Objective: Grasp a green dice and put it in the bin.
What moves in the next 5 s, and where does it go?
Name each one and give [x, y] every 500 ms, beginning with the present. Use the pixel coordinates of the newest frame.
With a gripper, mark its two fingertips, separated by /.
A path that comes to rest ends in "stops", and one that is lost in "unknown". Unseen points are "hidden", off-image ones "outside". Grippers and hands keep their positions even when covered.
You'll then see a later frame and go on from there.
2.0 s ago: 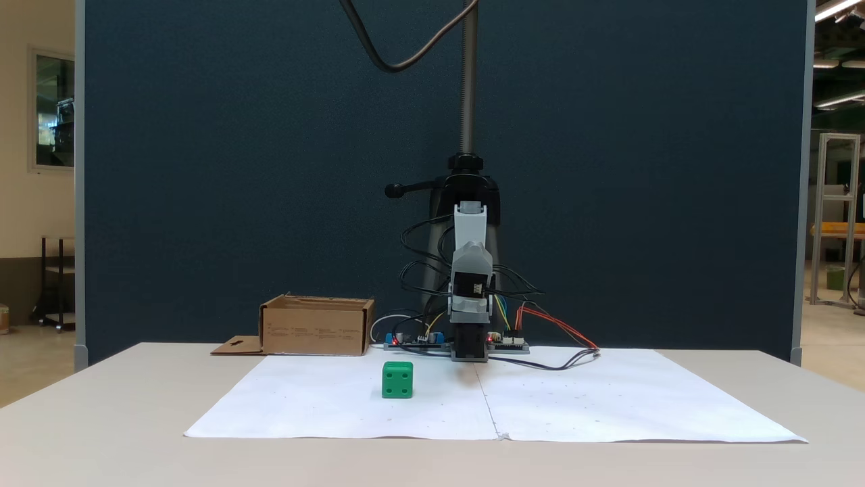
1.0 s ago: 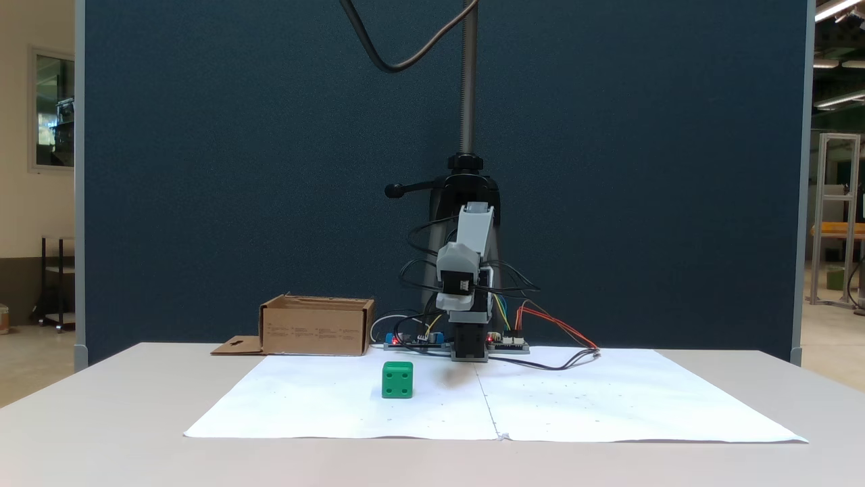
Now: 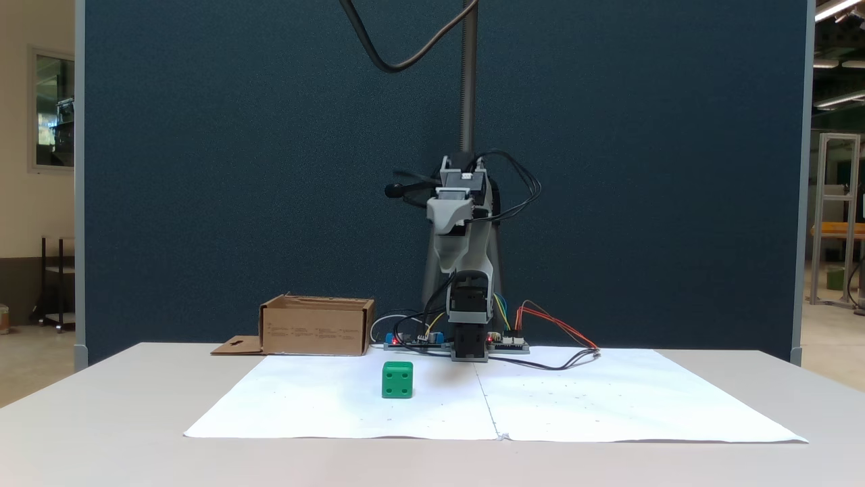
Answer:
robot gripper: [441, 231]/[447, 269] [433, 272]/[441, 283] [423, 283]/[430, 289] [406, 287]/[416, 292] [391, 298]/[404, 302] [389, 316]/[401, 318] [393, 333]/[405, 333] [391, 353]/[403, 350] [392, 375]/[403, 372] [391, 382]/[403, 376] [391, 388]/[403, 381]

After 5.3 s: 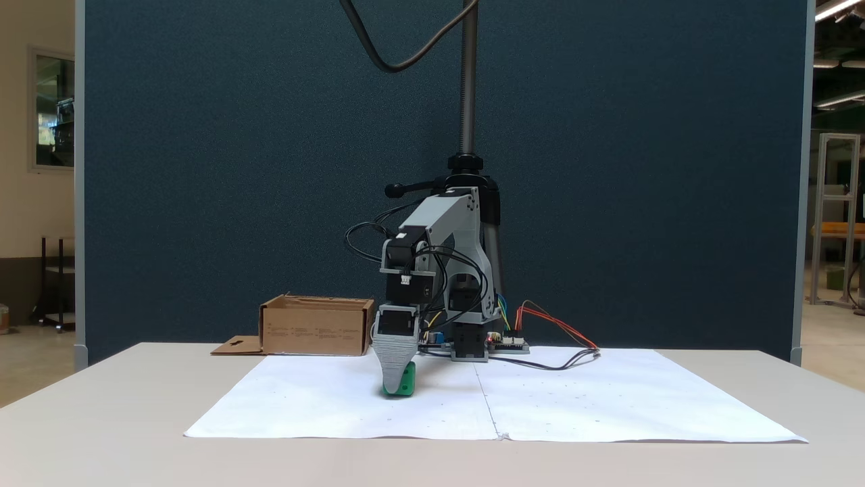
green dice: [399, 379] [378, 319] [335, 258] [305, 256] hidden hidden hidden hidden hidden hidden hidden
robot gripper: [391, 392]/[403, 384] [365, 331]/[383, 329] [314, 265]/[342, 269] [286, 257]/[318, 268] [288, 279]/[325, 289] [289, 300]/[333, 310] [310, 246]/[344, 276] [330, 192]/[355, 242] [470, 169]/[472, 226] [483, 179]/[480, 241] [456, 259]/[457, 313]

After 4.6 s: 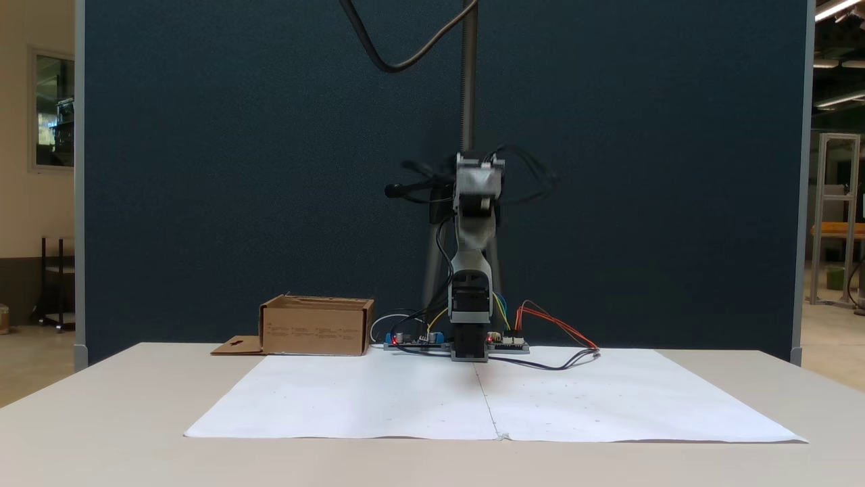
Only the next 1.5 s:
robot gripper: [478, 183]/[476, 245] [450, 279]/[453, 330] [465, 289]/[462, 346] [468, 285]/[466, 342]

